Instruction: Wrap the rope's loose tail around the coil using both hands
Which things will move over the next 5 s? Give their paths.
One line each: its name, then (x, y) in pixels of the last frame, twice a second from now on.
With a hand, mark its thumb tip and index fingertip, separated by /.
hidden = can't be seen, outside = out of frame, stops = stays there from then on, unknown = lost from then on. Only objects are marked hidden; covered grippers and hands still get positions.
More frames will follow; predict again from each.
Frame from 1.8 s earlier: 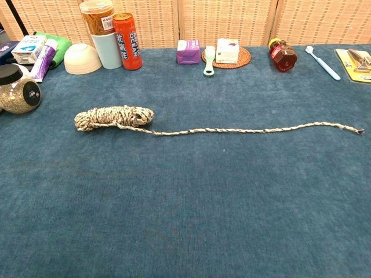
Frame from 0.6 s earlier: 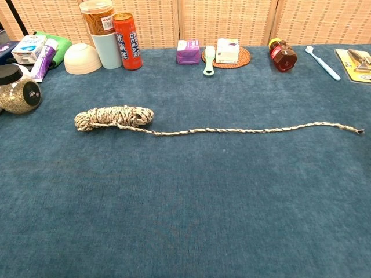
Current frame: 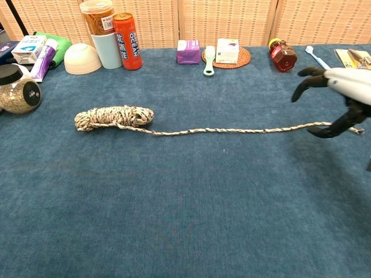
right robot hand: (309, 130)/(293, 100) (262, 138)/(251, 116) (262, 135)/(254, 118) (261, 133)/(256, 121) (261, 134)/(257, 124) (263, 134)/(260, 127) (264, 134)/(261, 128) (265, 133)/(262, 128) (265, 133)/(263, 128) (266, 127)/(264, 123) (269, 114)/(267, 110)

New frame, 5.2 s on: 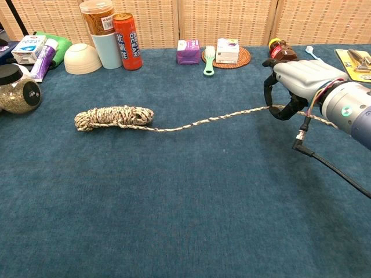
speckled rope coil with loose tail: (145, 118) (145, 115) (145, 114) (144, 115) (143, 117) (145, 111) (153, 108) (160, 104) (161, 106) (162, 111) (160, 111)
left robot hand: outside (54, 123)/(79, 63) (80, 133)/(104, 77) (96, 136)/(118, 91) (105, 130)/(118, 107) (110, 119)/(120, 103) (122, 114)/(134, 97) (130, 115)/(144, 100) (135, 122)/(149, 107) (138, 128)/(154, 112) (134, 128)/(153, 109)
right robot hand: (271, 109)/(269, 105) (281, 101)/(279, 96) (284, 97)/(283, 93) (287, 96)/(284, 92) (287, 96)/(285, 92) (286, 96)/(284, 91) (267, 80)/(265, 75) (247, 43)/(245, 38) outside outside outside

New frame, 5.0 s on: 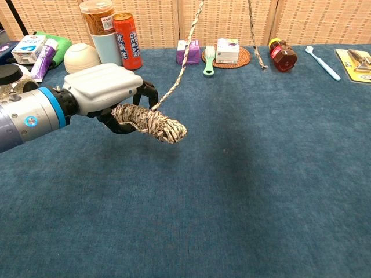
speckled rope coil with loose tail: (160, 111) (161, 101) (165, 95) (171, 83) (173, 71) (170, 58) (171, 54) (175, 68) (175, 79) (177, 85) (176, 96)
left robot hand: (134, 128)/(153, 109) (134, 119)/(155, 97) (141, 107)/(159, 85) (150, 93)/(165, 68) (155, 77)/(166, 51) (154, 63)/(159, 38) (157, 55)/(161, 31) (161, 68)/(164, 47) (164, 80)/(167, 60) (169, 85)/(172, 66) (168, 96)/(175, 77)
right robot hand: outside (246, 1)/(243, 0) (255, 38)/(253, 35) (257, 72)/(256, 68) (248, 104)/(246, 99) (243, 116)/(242, 112) (243, 134)/(241, 129) (239, 141)/(236, 135) (207, 152)/(204, 146) (186, 159)/(184, 153) (160, 117)/(158, 111)

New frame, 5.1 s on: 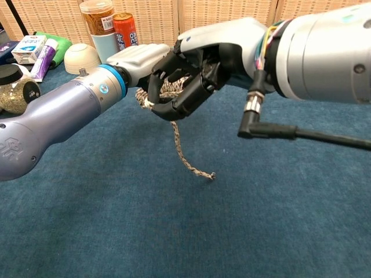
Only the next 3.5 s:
speckled rope coil with loose tail: (176, 98) (176, 100) (178, 105) (182, 101) (185, 89) (188, 73) (193, 65) (190, 59)
left robot hand: (168, 98)/(176, 80) (169, 108)/(179, 90) (168, 119)/(180, 102) (168, 116)/(181, 98) (167, 99)/(180, 79) (174, 82)/(182, 60) (181, 73)/(188, 51) (178, 66)/(185, 44)
right robot hand: (154, 108)/(153, 101) (147, 53)/(149, 46) (174, 4)/(173, 0) (214, 10)/(213, 6) (243, 35)/(242, 30) (244, 67)/(243, 62) (241, 87)/(241, 83) (257, 82)/(255, 50)

